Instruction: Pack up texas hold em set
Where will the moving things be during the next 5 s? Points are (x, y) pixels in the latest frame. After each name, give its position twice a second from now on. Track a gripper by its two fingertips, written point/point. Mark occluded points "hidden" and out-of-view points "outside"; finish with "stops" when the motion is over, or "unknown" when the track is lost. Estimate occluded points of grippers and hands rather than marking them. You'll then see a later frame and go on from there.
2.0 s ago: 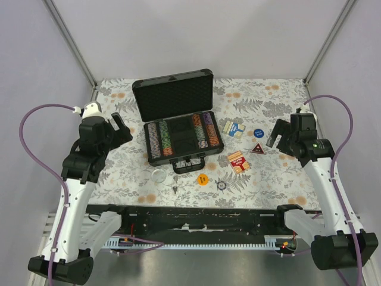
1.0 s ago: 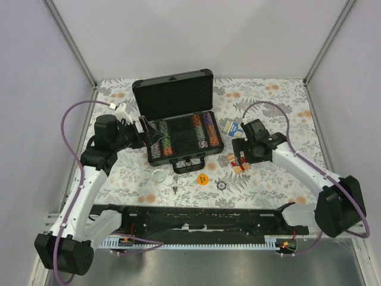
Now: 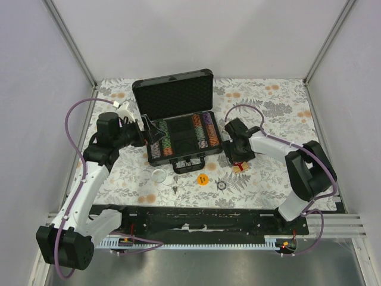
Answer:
red card deck: (238, 161) (222, 162) (192, 169) (178, 170) (176, 168) (176, 162) (173, 135) (176, 123) (180, 121) stops
robot's left gripper: (151, 136)/(165, 134) (159, 138)/(170, 136) (170, 152)/(176, 148) (171, 160)/(175, 157) (175, 163)/(176, 162) (175, 157)/(176, 156) (169, 134)/(171, 132) (174, 122)/(175, 120) (179, 121)/(181, 119) stops
robot's right gripper: (231, 165)/(244, 161) (216, 156)/(229, 150) (187, 174)/(198, 164) (175, 174)/(185, 162) (173, 171)/(183, 158) (175, 167)/(189, 150) (203, 141)/(223, 132) (217, 131)/(238, 127) (221, 130)/(242, 127) stops

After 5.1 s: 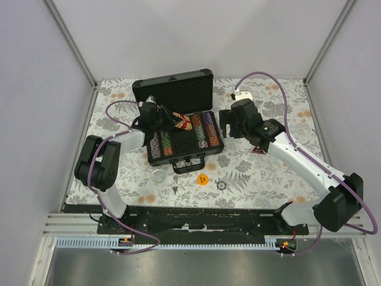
robot's left gripper: (179, 121)/(181, 119) (180, 121)/(183, 118) (174, 126)/(183, 118) (169, 126)/(179, 118) (172, 127)/(177, 124) (173, 125)/(174, 124) (173, 126)/(174, 125) (171, 117)/(177, 114) (168, 119)/(177, 115) stops
robot's right gripper: (222, 130)/(243, 128) (221, 131)/(241, 129) (219, 132)/(239, 130) (219, 133)/(239, 130) (219, 132)/(239, 130) (220, 132)/(239, 130) (221, 131)/(241, 130) (227, 130)/(247, 132) stops

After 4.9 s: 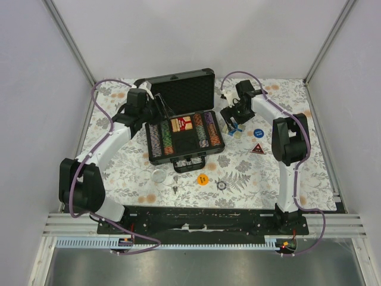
blue card deck: (234, 129) (234, 129) (234, 129) (233, 130) (228, 130) (211, 137) (197, 148) (195, 154) (194, 153) (195, 156) (195, 156)
robot's left gripper: (166, 118)/(175, 114) (165, 117)/(174, 113) (165, 118)/(174, 113) (165, 120)/(173, 115) (168, 122)/(176, 118) (182, 127)/(190, 123) (191, 139)/(197, 136) (190, 147)/(196, 144) (188, 149)/(195, 146) (191, 148)/(196, 144) (194, 148)/(196, 146)
robot's right gripper: (230, 131)/(242, 123) (229, 132)/(241, 125) (228, 136)/(241, 128) (231, 137)/(241, 129) (232, 134)/(245, 129) (208, 148)/(219, 141) (198, 157)/(208, 149) (198, 161)/(208, 152) (198, 158)/(207, 149) (199, 162)/(207, 151) (199, 163)/(207, 151)

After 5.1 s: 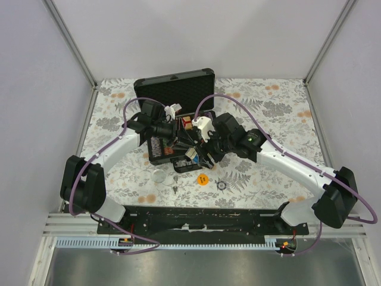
blue card deck: (195, 156) (191, 152) (185, 145) (185, 139) (187, 138) (189, 138) stops
robot's left gripper: (194, 148)/(196, 147) (190, 142)/(193, 141) (177, 141)/(180, 139) (178, 134)/(181, 132) (180, 136)/(182, 134) (182, 135)/(184, 133) (180, 139)/(182, 137) (184, 136)/(186, 134) (178, 144)/(187, 136) (177, 144)/(184, 138) (179, 143)/(185, 139)
robot's right gripper: (199, 163)/(207, 152) (201, 160)/(213, 144) (206, 152)/(222, 140) (204, 153)/(221, 143) (204, 153)/(221, 143) (203, 155)/(221, 145) (203, 156)/(220, 147) (203, 157)/(220, 148) (203, 156)/(220, 147) (205, 154)/(223, 145) (209, 145)/(228, 140)

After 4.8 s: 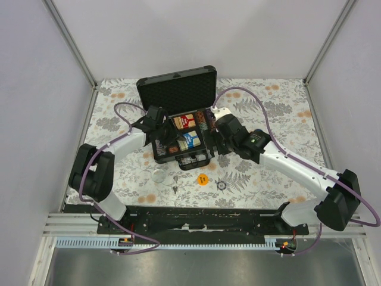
robot's left gripper: (178, 144)/(185, 139) (180, 140)/(186, 138) (177, 134)/(186, 131) (182, 133)/(189, 131) (185, 134)/(188, 133) (187, 129)/(192, 129) (186, 138)/(189, 138) (188, 137)/(191, 137) (192, 140)/(194, 140) (187, 141)/(194, 141) (190, 132)/(202, 132)
robot's right gripper: (208, 149)/(227, 142) (213, 141)/(233, 138) (213, 141)/(232, 139) (212, 141)/(232, 139) (209, 142)/(227, 140) (209, 142)/(226, 140) (209, 141)/(227, 139) (217, 137)/(235, 137) (238, 138)/(256, 143) (249, 146)/(268, 151) (249, 150)/(268, 151)

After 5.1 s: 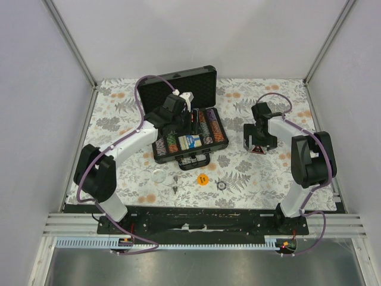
red and black triangular all-in button: (258, 150) (258, 150) (257, 150) (256, 150) (255, 149) (255, 149) (255, 148) (250, 145) (226, 134) (197, 140) (195, 142)
robot's left gripper: (190, 131)/(202, 132) (189, 129)/(201, 130) (188, 131)/(200, 132) (186, 132)/(198, 134) (185, 132)/(197, 133) (182, 135)/(194, 137) (180, 135)/(193, 136) (179, 134)/(192, 135) (163, 129)/(177, 128) (139, 134)/(153, 129) (136, 137)/(151, 132)
robot's right gripper: (249, 149)/(267, 150) (245, 150)/(263, 150) (246, 151)/(261, 151) (246, 151)/(262, 152) (245, 149)/(261, 151) (247, 149)/(259, 151) (246, 147)/(259, 148) (240, 147)/(254, 148) (216, 133)/(229, 131) (187, 143)/(200, 138) (185, 142)/(199, 137)

